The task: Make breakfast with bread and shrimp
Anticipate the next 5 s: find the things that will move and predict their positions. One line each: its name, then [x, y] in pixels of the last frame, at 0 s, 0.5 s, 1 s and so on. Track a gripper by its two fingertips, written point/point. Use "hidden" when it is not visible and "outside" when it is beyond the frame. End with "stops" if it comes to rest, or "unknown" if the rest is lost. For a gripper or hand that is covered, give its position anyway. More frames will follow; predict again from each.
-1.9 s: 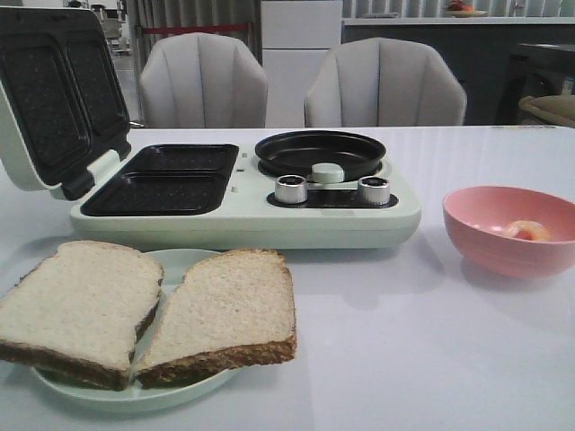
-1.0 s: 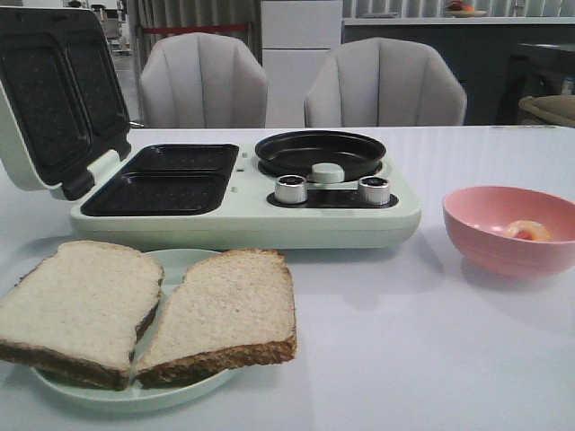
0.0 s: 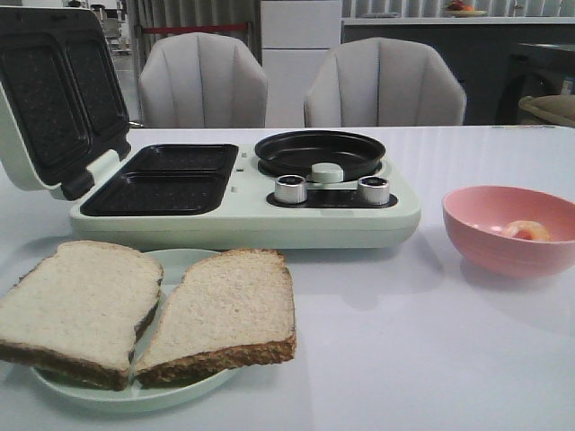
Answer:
pale bread slice: [79, 312] [79, 312] [79, 312] [79, 312] [79, 312] [79, 312] [75, 308] [78, 279] [93, 173] [147, 88] [180, 76]
robot's left gripper: outside outside outside outside outside [36, 315]/outside [28, 328]/[4, 375] [12, 284]/outside [45, 128]/[40, 161] [120, 18]/[121, 43] [164, 38]/[167, 57]

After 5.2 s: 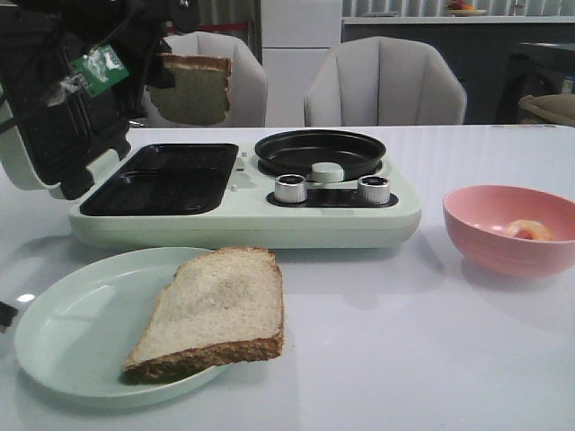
pale bread slice: [187, 89] [185, 120] [186, 143] [186, 150] [187, 154] stops
robot's left gripper: [167, 65]/[169, 83] [162, 111]/[165, 127] [159, 137]/[166, 164] [155, 109]/[172, 152] [100, 93]/[138, 124] outside outside outside outside outside outside

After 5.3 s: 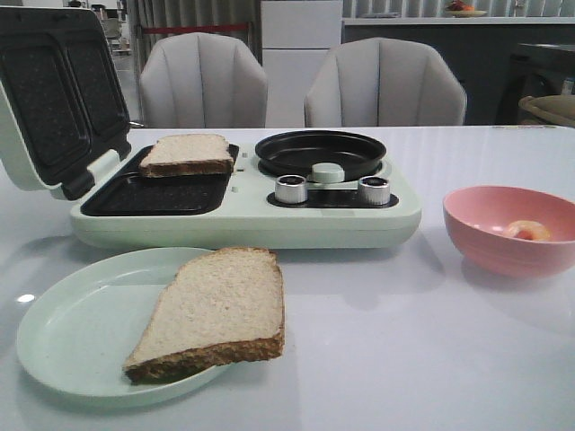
brown-crusted bread slice: [215, 314] [215, 314] [215, 314] [215, 314] [214, 314] [220, 288] [204, 208] [171, 155] [154, 164] [142, 172] [147, 176]
robot's right gripper: outside outside [394, 205]/[471, 231] [271, 253]/[338, 281] [237, 270]/[291, 306] [234, 274]/[255, 289] [217, 136]/[236, 153] [163, 85]/[179, 101] [159, 122]/[175, 135] [148, 130]/[177, 148] [147, 79]/[194, 98]

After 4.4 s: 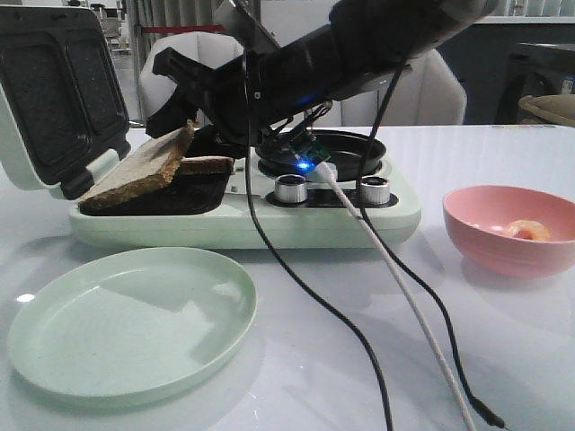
brown-crusted bread slice: [141, 171] [146, 175] [151, 180] stops
robot's right gripper: [148, 129]/[177, 148] [149, 74]/[185, 91] [170, 53]/[222, 65] [353, 15]/[409, 6] outside outside outside outside stops

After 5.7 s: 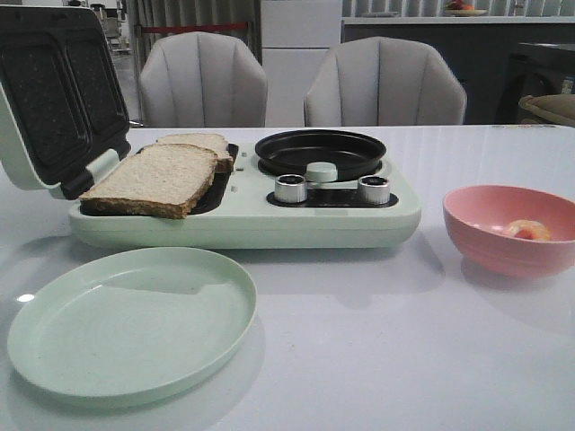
mint sandwich maker lid: [56, 99] [62, 98] [155, 139] [157, 147] stops
robot's left gripper: outside/[8, 39] [7, 55]/[21, 38] [138, 60]/[151, 46] [151, 132]/[165, 125] [142, 146]/[157, 141] [41, 40]/[56, 39] outside outside outside outside outside

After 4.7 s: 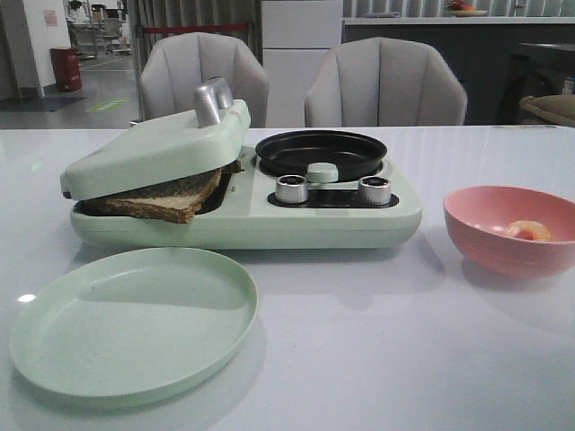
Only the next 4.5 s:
pink bowl: [514, 231] [514, 231] [514, 231] [514, 230] [514, 229] [470, 150] [383, 54] [365, 48] [333, 85] [319, 88]
shrimp: [526, 233] [526, 233] [526, 233] [525, 233] [524, 231] [473, 158] [385, 66] [366, 75] [334, 120] [323, 132]
robot's right gripper: outside outside [569, 137]/outside [552, 201]/outside [564, 229]/outside [546, 162]/[563, 168] [420, 44]/[435, 48] [408, 46]/[422, 47] [362, 47]/[376, 41] [340, 50]/[350, 38]

